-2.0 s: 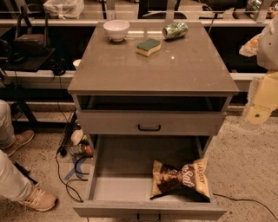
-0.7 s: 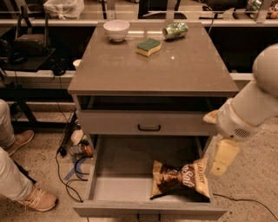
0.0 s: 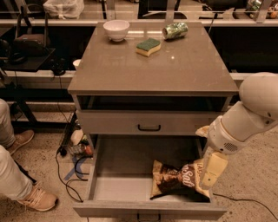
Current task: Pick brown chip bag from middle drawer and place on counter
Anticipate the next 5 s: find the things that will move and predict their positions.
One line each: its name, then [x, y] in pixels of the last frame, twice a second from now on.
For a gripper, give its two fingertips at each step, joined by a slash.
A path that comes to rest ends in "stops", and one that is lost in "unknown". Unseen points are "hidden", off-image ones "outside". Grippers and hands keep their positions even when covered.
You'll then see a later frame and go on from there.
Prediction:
brown chip bag: [180, 179] [180, 179] [180, 179] [180, 179] [180, 179] [180, 179] [180, 179] [180, 179] [180, 179] [181, 177] [187, 171]
robot gripper: [203, 187]/[196, 133] [196, 191]/[193, 139] [188, 193]/[189, 145] [185, 189]/[189, 144] [182, 186]/[188, 144] [181, 187]/[189, 147] [179, 187]/[187, 151] [179, 188]/[186, 154] [181, 185]/[185, 163] [184, 178]/[186, 168] [189, 168]/[190, 163]

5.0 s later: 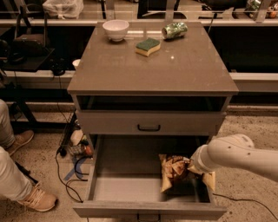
brown chip bag: [187, 171] [193, 167] [199, 162] [201, 155] [206, 136] [209, 127] [210, 124] [217, 101] [215, 73] [205, 59] [197, 55]
robot gripper: [189, 168]/[190, 163] [195, 165]/[198, 158] [202, 161]/[205, 154] [206, 154]/[209, 146] [215, 136]/[218, 127] [217, 126]/[221, 116] [219, 122]/[223, 112] [225, 100]/[230, 90] [222, 73]/[231, 62] [211, 59]/[220, 49] [203, 55]/[211, 46]

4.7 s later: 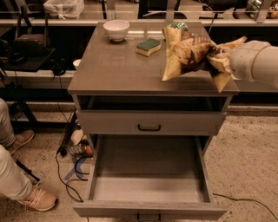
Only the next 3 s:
brown chip bag: [202, 57] [195, 54] [187, 52] [180, 53] [178, 56] [177, 55] [176, 53]
robot gripper: [208, 57]/[216, 47] [200, 54]/[208, 45] [191, 53]/[199, 44] [184, 52]/[191, 44] [179, 53]/[187, 44] [177, 65]/[204, 37] [185, 78]/[225, 34]

